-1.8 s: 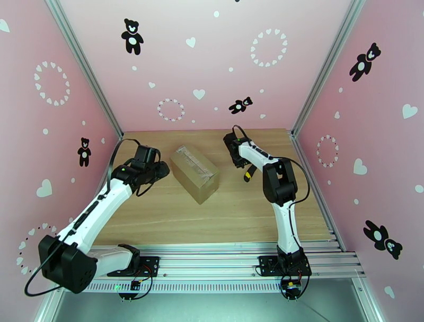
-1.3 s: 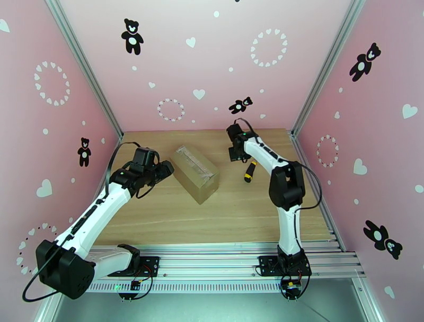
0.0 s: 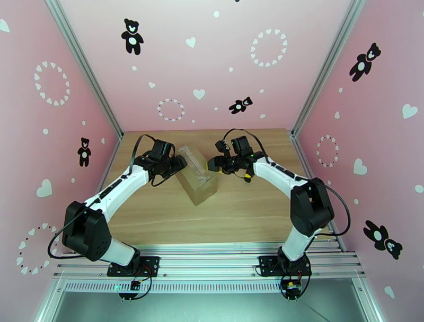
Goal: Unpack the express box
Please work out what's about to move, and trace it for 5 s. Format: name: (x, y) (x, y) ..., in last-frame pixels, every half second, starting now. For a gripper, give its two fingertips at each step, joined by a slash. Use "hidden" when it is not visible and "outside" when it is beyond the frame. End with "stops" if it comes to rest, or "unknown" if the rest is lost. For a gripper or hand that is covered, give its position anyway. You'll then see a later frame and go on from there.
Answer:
right gripper: (207, 165)/(208, 168) (202, 169)/(203, 172) (197, 173)/(199, 176) (194, 176)/(196, 178) (192, 176)/(195, 179) (191, 177)/(194, 179) (192, 176)/(195, 179) (195, 175)/(198, 177) (198, 174)/(201, 176) (205, 168)/(207, 170) (199, 171)/(201, 173)

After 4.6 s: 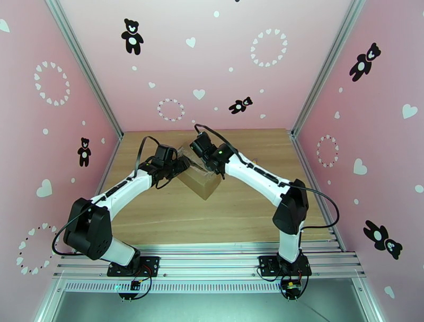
right gripper: (206, 166)/(209, 168) (197, 172)/(199, 174) (195, 172)/(197, 174) (196, 171)/(198, 173) (197, 168)/(199, 170) (197, 164)/(199, 166) (198, 157)/(201, 159) (201, 149)/(203, 151) (202, 144)/(204, 147) (208, 144)/(209, 147) (205, 159)/(206, 163)

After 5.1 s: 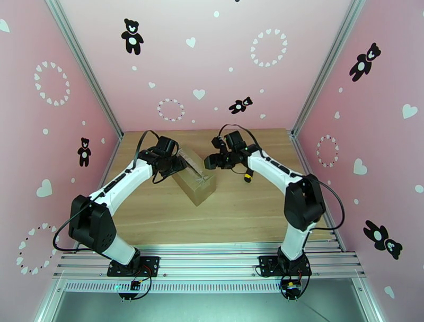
cardboard box: (193, 175) (191, 176) (191, 176) (190, 176) (190, 175) (189, 173) (189, 171) (189, 169) stops
right gripper: (205, 162)/(205, 166) (197, 164)/(199, 167) (187, 173)/(189, 176) (187, 173)/(190, 176) (187, 169)/(190, 172) (184, 159)/(185, 162) (181, 157)/(182, 159) (183, 154)/(184, 156) (194, 148)/(196, 151) (201, 149)/(203, 151) (209, 150)/(210, 152)

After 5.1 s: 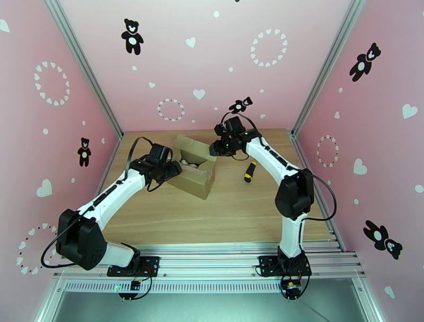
cardboard box: (191, 168) (189, 168) (187, 170) (186, 170) (186, 170) (188, 170) (190, 173) (192, 178) stops
left gripper: (180, 169)/(179, 172) (178, 168)/(177, 170) (176, 168)/(174, 170) (172, 169)/(170, 172) (172, 172)/(170, 175) (172, 171)/(170, 174) (172, 165)/(171, 168) (179, 157)/(178, 160) (190, 158)/(187, 160) (195, 161)/(192, 163) (196, 165)/(194, 166)
right gripper: (210, 150)/(211, 152) (209, 157)/(210, 160) (213, 159)/(213, 162) (200, 136)/(201, 139) (191, 147)/(192, 149) (197, 149)/(198, 151) (203, 153)/(204, 156) (207, 161)/(208, 164) stops

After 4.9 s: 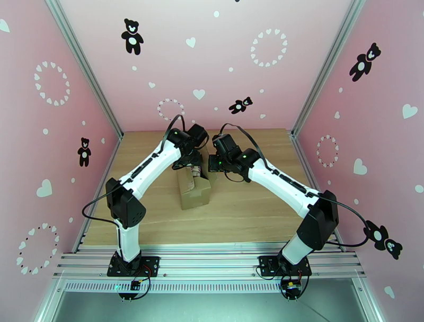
cardboard box: (195, 177) (195, 177) (195, 177) (194, 177) (193, 177) (193, 177) (192, 176) (191, 176) (189, 175) stops
left gripper: (197, 164)/(194, 165) (194, 170)/(191, 171) (187, 169)/(185, 170) (179, 171)/(177, 172) (176, 171)/(174, 173) (178, 172)/(176, 173) (177, 174)/(175, 176) (174, 173)/(172, 175) (170, 174)/(168, 177) (169, 176)/(167, 179) (168, 178)/(166, 180)

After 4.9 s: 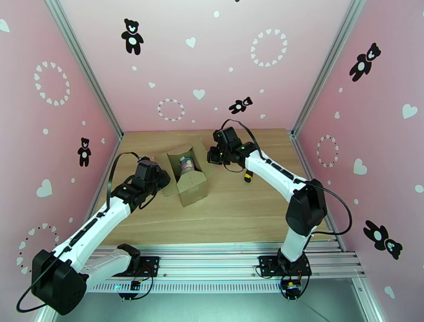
cardboard box: (187, 174) (187, 173) (190, 173) (193, 173) (197, 173) (198, 171) (199, 169) (198, 169) stops
left gripper: (168, 178)/(166, 180) (169, 178)/(167, 181) (179, 182)/(177, 185) (190, 187)/(188, 189) (200, 191)/(198, 193) (196, 187)/(194, 189) (193, 182)/(190, 185) (191, 177)/(188, 179) (190, 172)/(186, 172) (187, 170)/(182, 171) (186, 170)/(181, 171)
right gripper: (207, 156)/(207, 158) (207, 156)/(208, 158) (206, 153)/(207, 155) (206, 150)/(207, 153) (205, 147)/(206, 150) (204, 142)/(205, 145) (205, 140)/(205, 142) (208, 149)/(208, 152) (211, 158)/(211, 162) (202, 170)/(204, 173) (198, 177)/(200, 181)

